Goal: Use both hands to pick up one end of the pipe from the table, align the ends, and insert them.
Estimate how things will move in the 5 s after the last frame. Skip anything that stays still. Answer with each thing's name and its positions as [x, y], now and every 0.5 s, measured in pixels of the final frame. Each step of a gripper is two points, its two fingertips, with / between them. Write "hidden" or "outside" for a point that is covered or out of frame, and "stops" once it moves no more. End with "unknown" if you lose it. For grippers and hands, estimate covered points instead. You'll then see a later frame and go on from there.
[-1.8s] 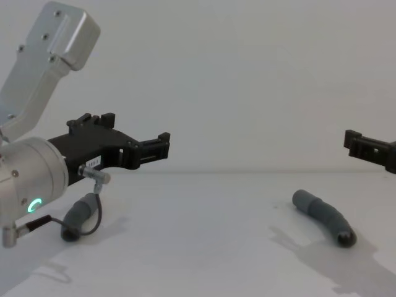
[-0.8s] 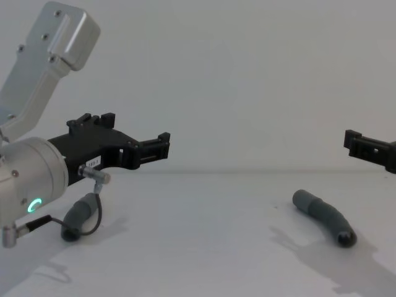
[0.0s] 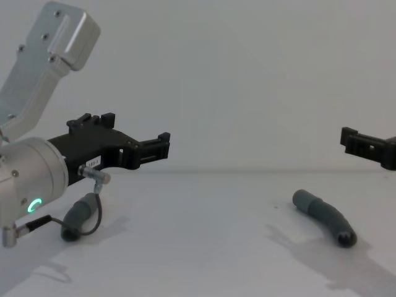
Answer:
robot's left gripper: [112, 117]/[163, 138] [115, 120]/[165, 138] [112, 139]/[160, 153] [70, 156]/[120, 167] [17, 167]/[72, 178] [10, 172]/[67, 181] [25, 185]/[80, 193] [49, 193]/[99, 201] [51, 199]/[100, 206] [56, 205]/[105, 210] [59, 210]/[108, 216]
robot's right gripper: [342, 133]/outside [334, 131]/[390, 121] [332, 129]/[388, 120] stops

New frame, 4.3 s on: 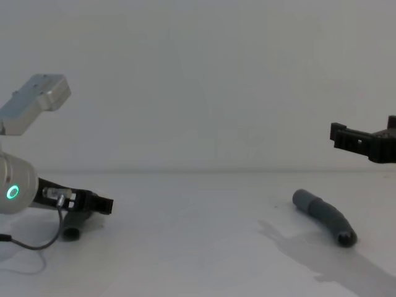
robot's left gripper: [54, 202]/[104, 208] [58, 209]/[107, 215] [60, 211]/[108, 217] [63, 213]/[106, 219] [65, 214]/[104, 219] [67, 214]/[102, 219] [69, 215]/[99, 219] [71, 216]/[97, 219] [73, 216]/[94, 219] stops
robot's right gripper: [331, 129]/[387, 120] [331, 129]/[387, 120] [331, 129]/[387, 120] [331, 129]/[387, 120] [333, 135]/[387, 124] [337, 162]/[388, 153] [334, 181]/[384, 174] [332, 174]/[380, 168] [316, 179]/[362, 175] [299, 192]/[342, 187] [294, 201]/[336, 190]

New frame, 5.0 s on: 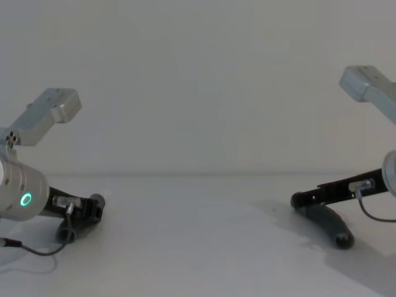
gray pipe with white connector: [82, 215] [82, 215] [82, 215] [82, 215] [82, 215] [82, 215] [82, 215] [82, 215] [105, 185] [129, 154] [152, 126]
gray corrugated pipe: [324, 218] [324, 218] [324, 218] [324, 218] [325, 218] [327, 219] [327, 219] [327, 218] [312, 193] [298, 168] [289, 149]
robot's left gripper: [75, 216]/[92, 219] [75, 216]/[92, 219] [75, 216]/[92, 219] [75, 216]/[92, 219] [75, 216]/[92, 219] [75, 216]/[92, 219] [75, 216]/[92, 219] [75, 216]/[92, 218] [91, 199]/[107, 201] [121, 155]/[136, 158] [153, 121]/[166, 125]
robot's right gripper: [294, 201]/[336, 190] [292, 211]/[333, 197] [293, 217]/[334, 203] [293, 219]/[334, 205] [300, 217]/[325, 209] [308, 215]/[320, 211] [309, 215]/[319, 212] [308, 215]/[319, 211] [301, 198]/[311, 194] [276, 163]/[285, 157] [263, 149]/[270, 142]

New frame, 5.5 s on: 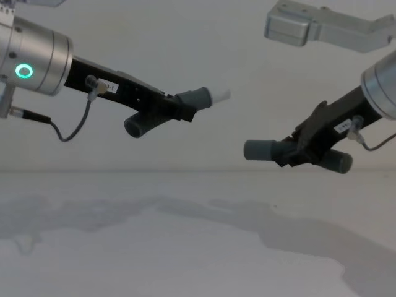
gray pipe with white connector: [174, 108] [167, 121] [154, 127] [152, 125] stops
gray corrugated pipe: [299, 153] [321, 145] [337, 131] [335, 127] [315, 124] [292, 124] [280, 126] [272, 127] [268, 129] [264, 127] [262, 126]
robot's left gripper: [178, 105]/[189, 113] [175, 119]/[181, 130] [163, 124]/[165, 139] [161, 122]/[162, 138] stops
robot's right gripper: [275, 159]/[279, 149] [297, 151]/[300, 140] [312, 139]/[314, 127] [312, 136]/[312, 123] [287, 131]/[287, 118] [266, 133]/[266, 119] [255, 133]/[255, 120] [247, 135]/[247, 122] [242, 137]/[242, 124] [238, 134]/[238, 121] [238, 133]/[238, 120]

